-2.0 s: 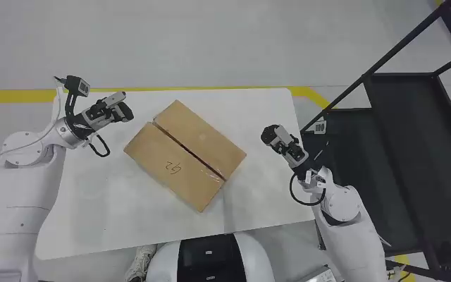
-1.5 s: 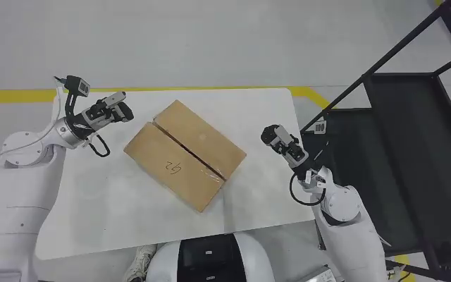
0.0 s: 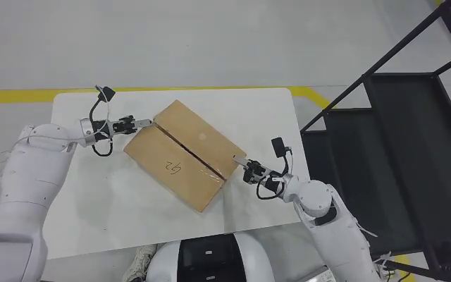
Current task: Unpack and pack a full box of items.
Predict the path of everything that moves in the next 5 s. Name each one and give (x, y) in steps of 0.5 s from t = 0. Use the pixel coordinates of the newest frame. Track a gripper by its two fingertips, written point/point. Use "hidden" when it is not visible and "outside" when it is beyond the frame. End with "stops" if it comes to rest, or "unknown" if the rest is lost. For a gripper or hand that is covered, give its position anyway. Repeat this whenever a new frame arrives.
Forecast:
robot's left gripper: (139, 123)/(150, 123) (140, 137)/(150, 140) (141, 154)/(149, 159) (145, 172)/(155, 181) (141, 171)/(149, 182) (132, 144)/(118, 149) (132, 144)/(117, 148) (132, 144)/(117, 148) (132, 144)/(117, 148) (150, 166)/(146, 169) (151, 159)/(143, 156)
robot's right gripper: (234, 155)/(246, 173) (239, 131)/(244, 155) (238, 113)/(243, 138) (229, 106)/(237, 130) (233, 103)/(244, 125) (239, 151)/(245, 161) (231, 153)/(239, 161) (233, 150)/(241, 158) (237, 164)/(235, 172) (229, 206)/(231, 207) (222, 214)/(227, 214)

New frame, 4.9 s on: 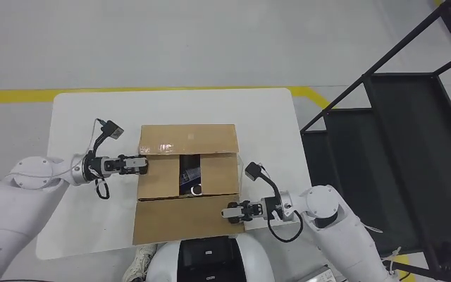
robot's left gripper: (151, 164)/(145, 162) (153, 136)/(139, 132) (158, 101)/(150, 86) (158, 95)/(170, 80) (156, 104)/(172, 92) (152, 104)/(167, 91) (130, 102)/(125, 90) (119, 141)/(106, 133) (120, 143)/(108, 134) (121, 140)/(110, 136) (105, 125)/(67, 127)
robot's right gripper: (222, 213)/(228, 213) (215, 231)/(224, 228) (205, 225)/(222, 217) (199, 222)/(219, 212) (196, 216)/(219, 207) (193, 216)/(217, 206) (194, 191)/(214, 190) (169, 168)/(195, 175) (170, 169)/(195, 175) (143, 184)/(173, 186) (97, 201)/(133, 187)

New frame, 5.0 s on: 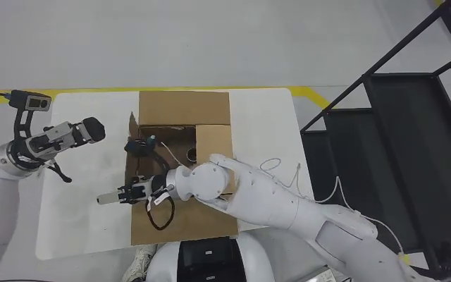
robot's left gripper: (105, 125)/(67, 127) (111, 126)/(86, 118) (115, 140)/(105, 122) (129, 151)/(133, 137) (131, 136)/(136, 136) (182, 145)/(200, 149) (200, 141)/(215, 137) (214, 140)/(221, 136) (230, 147)/(239, 144) (187, 124)/(178, 120) (145, 130)/(127, 123)
robot's right gripper: (97, 201)/(133, 187) (79, 217)/(121, 198) (118, 205)/(152, 188) (165, 196)/(190, 186) (176, 193)/(197, 186) (202, 185)/(216, 184) (201, 191)/(215, 190) (188, 201)/(206, 195) (201, 194)/(223, 190) (236, 171)/(254, 182) (226, 166)/(249, 182)

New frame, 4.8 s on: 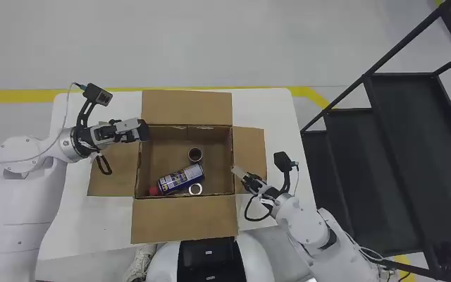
short metal tube: (195, 155) (195, 155) (195, 155) hidden hidden hidden hidden (194, 153) (206, 147) (256, 147) (291, 144)
robot's left gripper: (153, 128)/(137, 123) (141, 130)/(121, 123) (137, 139)/(118, 133) (140, 145)/(118, 140) stops
robot's right gripper: (232, 167)/(252, 183) (232, 157)/(256, 173) (193, 159)/(229, 161) (176, 158)/(215, 157) (173, 162)/(212, 158) (170, 158)/(208, 156) (179, 155)/(206, 156) (182, 153)/(196, 153) (199, 146)/(215, 145) (253, 144)/(268, 146) (289, 140)/(303, 145)

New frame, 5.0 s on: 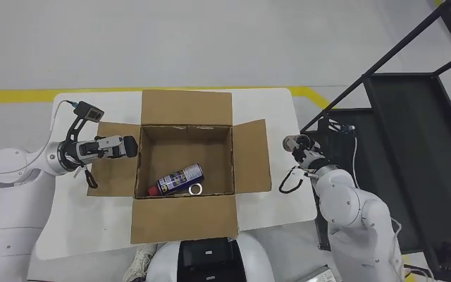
short metal tube: (291, 144) (285, 152) (282, 157) stops
robot's left gripper: (140, 145)/(118, 140) (140, 145)/(118, 140) (140, 145)/(118, 140) (140, 145)/(118, 140) (140, 145)/(118, 140) (140, 145)/(118, 140) (140, 145)/(118, 140) (128, 137)/(91, 133) stops
robot's right gripper: (289, 140)/(303, 145) (282, 151)/(294, 155) (277, 152)/(289, 157) (277, 152)/(289, 157) (279, 143)/(310, 161) (280, 117)/(319, 133) (220, 145)/(264, 128) (203, 159)/(242, 134) (203, 159)/(242, 134) (186, 180)/(214, 140) (192, 181)/(194, 137)

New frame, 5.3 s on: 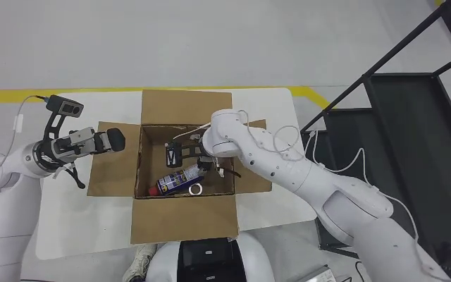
robot's left gripper: (127, 137)/(89, 132) (127, 137)/(89, 132) (127, 137)/(89, 132) (127, 137)/(89, 132) (127, 137)/(89, 132) (127, 137)/(89, 132) (127, 137)/(89, 132) (127, 137)/(89, 132) (127, 137)/(89, 132) (56, 117)/outside (45, 118)/outside
robot's right gripper: (200, 177)/(197, 136) (201, 179)/(198, 139) (199, 189)/(189, 152) (196, 186)/(189, 150) (193, 174)/(192, 137) (196, 177)/(192, 140) (195, 181)/(185, 145) (192, 185)/(178, 151) (186, 182)/(171, 147) (193, 182)/(177, 148) (187, 183)/(171, 148)

